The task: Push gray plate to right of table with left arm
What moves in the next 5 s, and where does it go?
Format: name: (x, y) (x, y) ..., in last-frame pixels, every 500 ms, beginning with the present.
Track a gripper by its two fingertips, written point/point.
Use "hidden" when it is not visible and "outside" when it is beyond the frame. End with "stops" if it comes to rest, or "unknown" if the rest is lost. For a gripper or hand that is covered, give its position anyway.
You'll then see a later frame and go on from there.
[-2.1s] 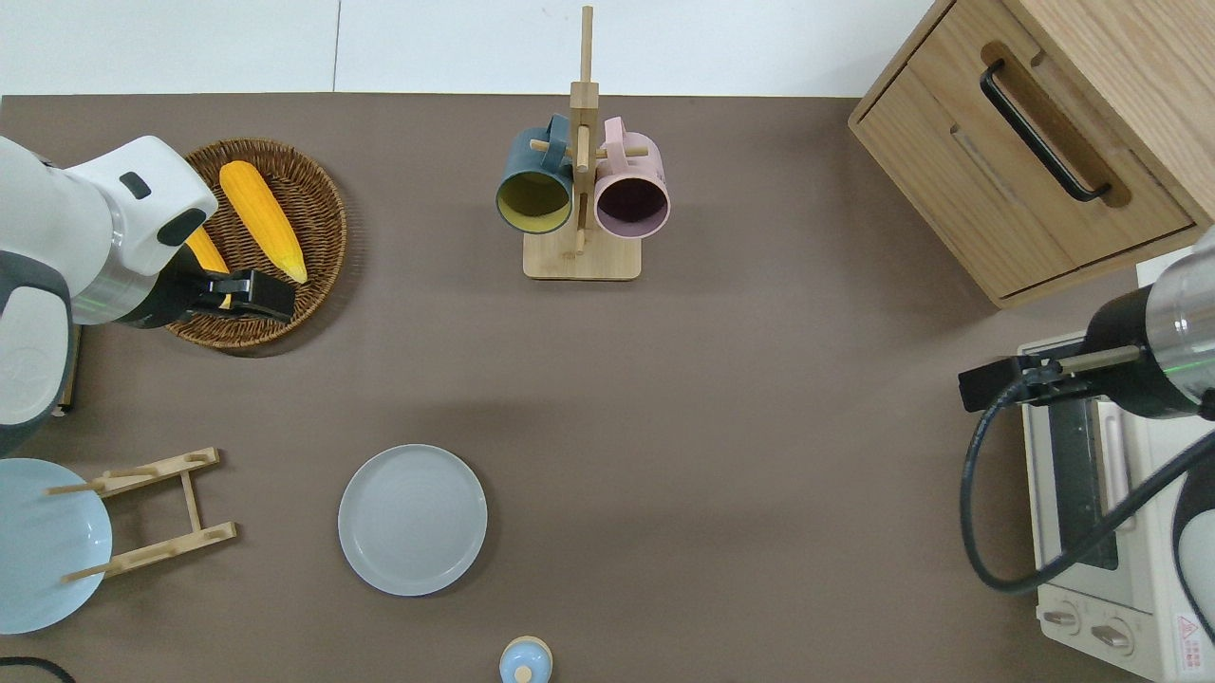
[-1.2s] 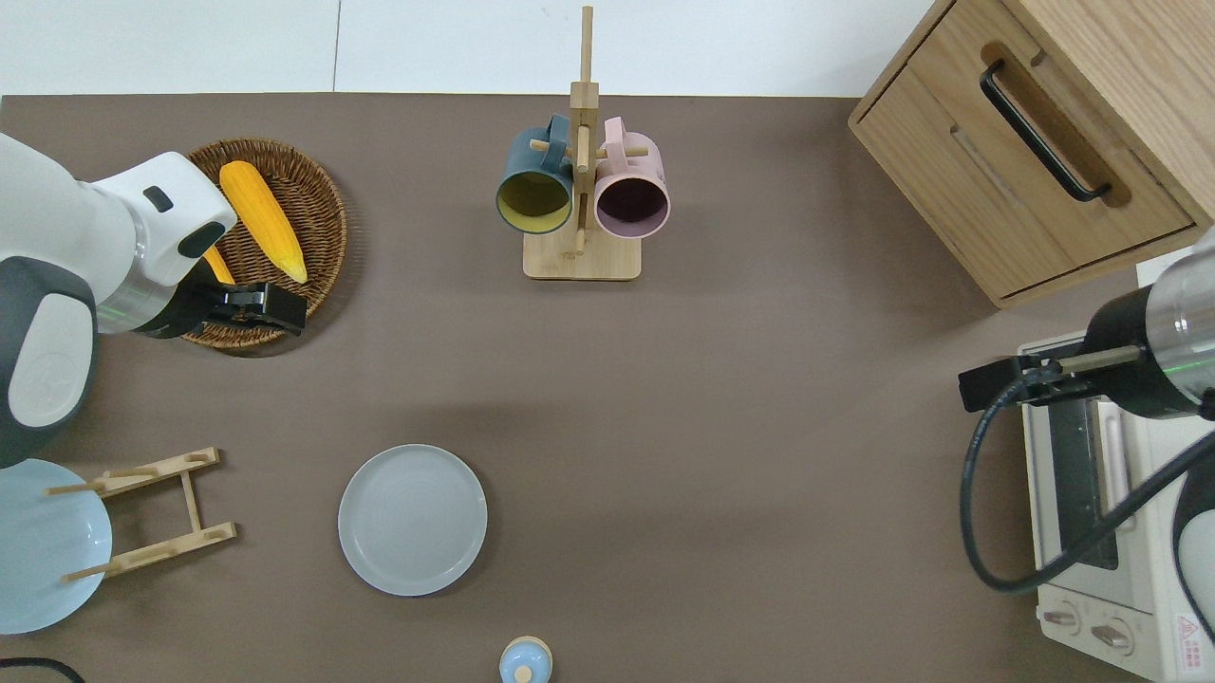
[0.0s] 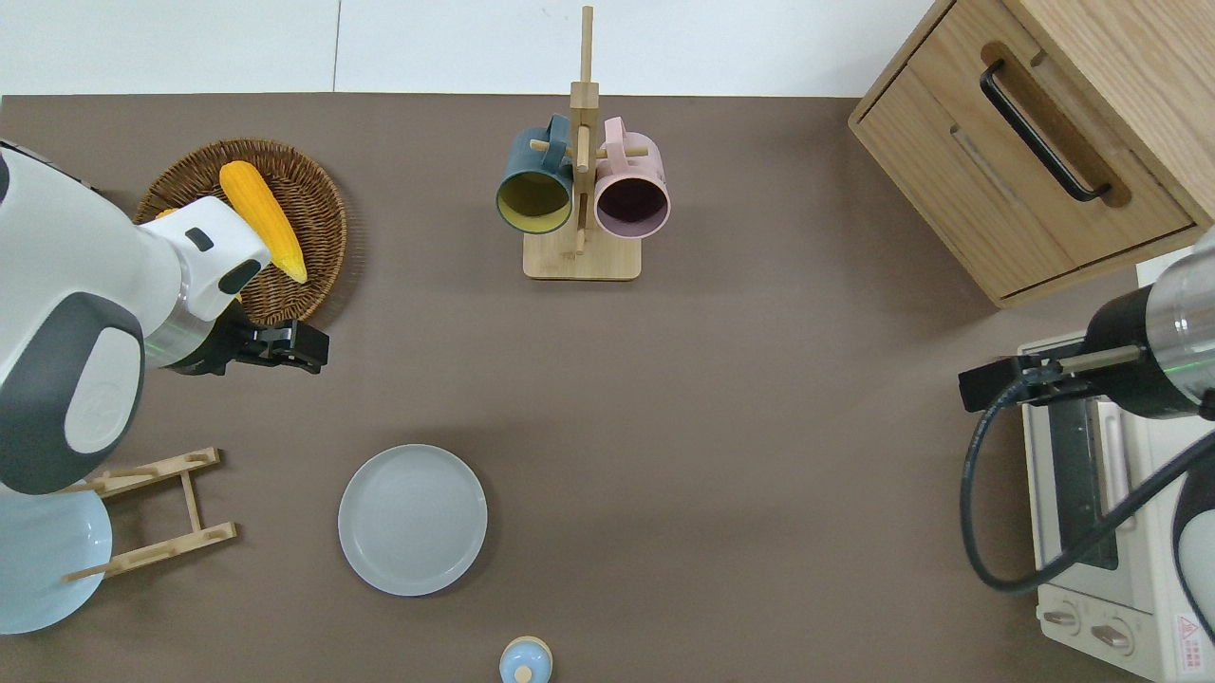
gray plate: (412, 520) (412, 520) (412, 520) (412, 520) (412, 520) (412, 520) (412, 520) (418, 517) (425, 515) (433, 512) (459, 503)
robot's left gripper: (315, 365)/(227, 368) (334, 392)/(249, 393) (352, 433)/(272, 435) (378, 465)/(303, 464) (384, 480)/(312, 475) (386, 487)/(316, 482) (393, 492)/(325, 485) (402, 490)/(337, 483) (384, 485)/(359, 482) (380, 484)/(368, 483) (381, 484)/(373, 484)

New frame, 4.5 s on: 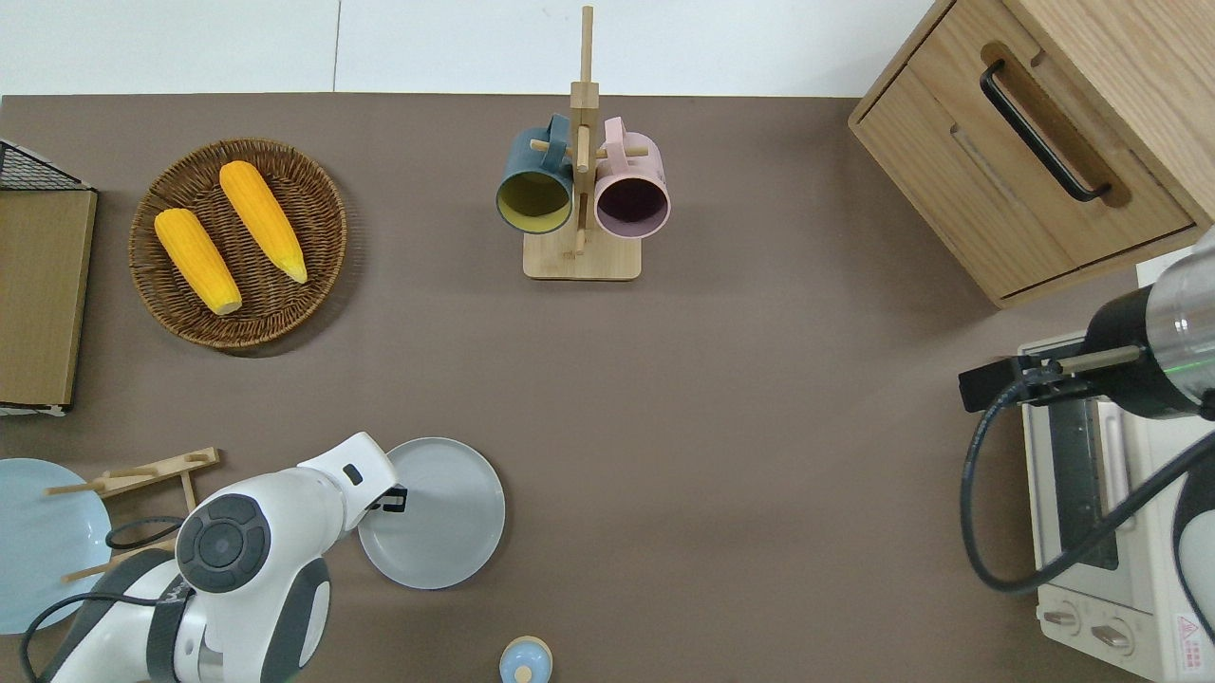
gray plate: (431, 512) (457, 504) (483, 495) (511, 488) (567, 490) (619, 484) (670, 476) (705, 472) stops
robot's left gripper: (380, 484)/(368, 483) (380, 484)/(372, 483) (405, 482)/(397, 482) (452, 484)/(444, 484) (499, 491)/(492, 491) (546, 495)/(540, 496) (604, 487)/(599, 488) (640, 483)/(635, 485) (651, 475)/(627, 481) (658, 454)/(592, 472) (577, 381)/(502, 393)

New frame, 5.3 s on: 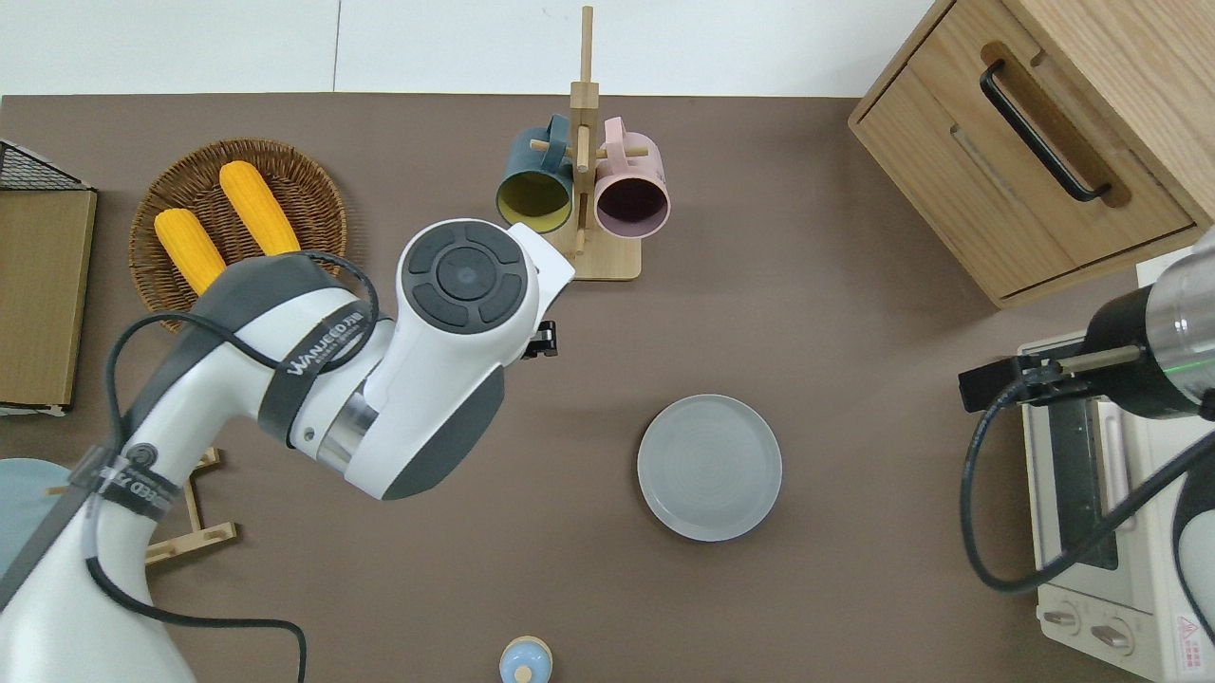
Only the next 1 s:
robot's left gripper: (522, 351)/(441, 356) (360, 338)/(271, 337) (225, 334)/(134, 339)

